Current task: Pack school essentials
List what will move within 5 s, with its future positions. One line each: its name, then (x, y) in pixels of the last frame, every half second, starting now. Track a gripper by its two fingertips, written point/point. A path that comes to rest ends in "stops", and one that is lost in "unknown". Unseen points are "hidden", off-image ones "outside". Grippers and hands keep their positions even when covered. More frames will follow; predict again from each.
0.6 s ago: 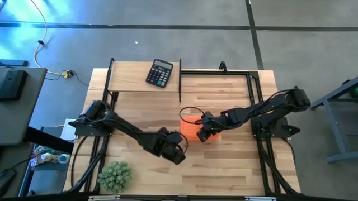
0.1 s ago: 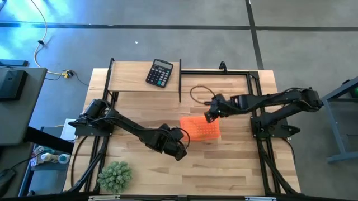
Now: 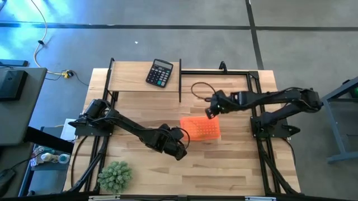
robot's left gripper: (176, 135)/(183, 145) (175, 135)/(183, 145) (175, 133)/(183, 143) (178, 136)/(184, 146) (184, 122)/(189, 134) (169, 103)/(173, 117) (146, 104)/(147, 119) (138, 112)/(136, 125) (139, 117)/(136, 128) (141, 123)/(137, 134) (141, 124)/(137, 134)
robot's right gripper: (210, 110)/(214, 109) (211, 113)/(215, 111) (212, 117)/(216, 115) (213, 113)/(216, 111) (212, 103)/(215, 100) (210, 93)/(212, 90) (208, 84)/(211, 82) (209, 80)/(211, 79) (209, 80)/(211, 79) (224, 73)/(226, 71) (235, 85)/(236, 81)

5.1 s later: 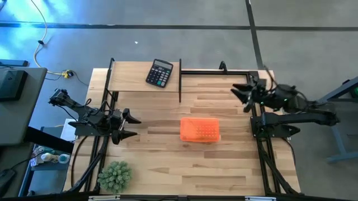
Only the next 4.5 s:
robot's right gripper: (231, 88)/(233, 84) (227, 102)/(228, 98) (228, 110)/(228, 106) (225, 116)/(224, 112) stops

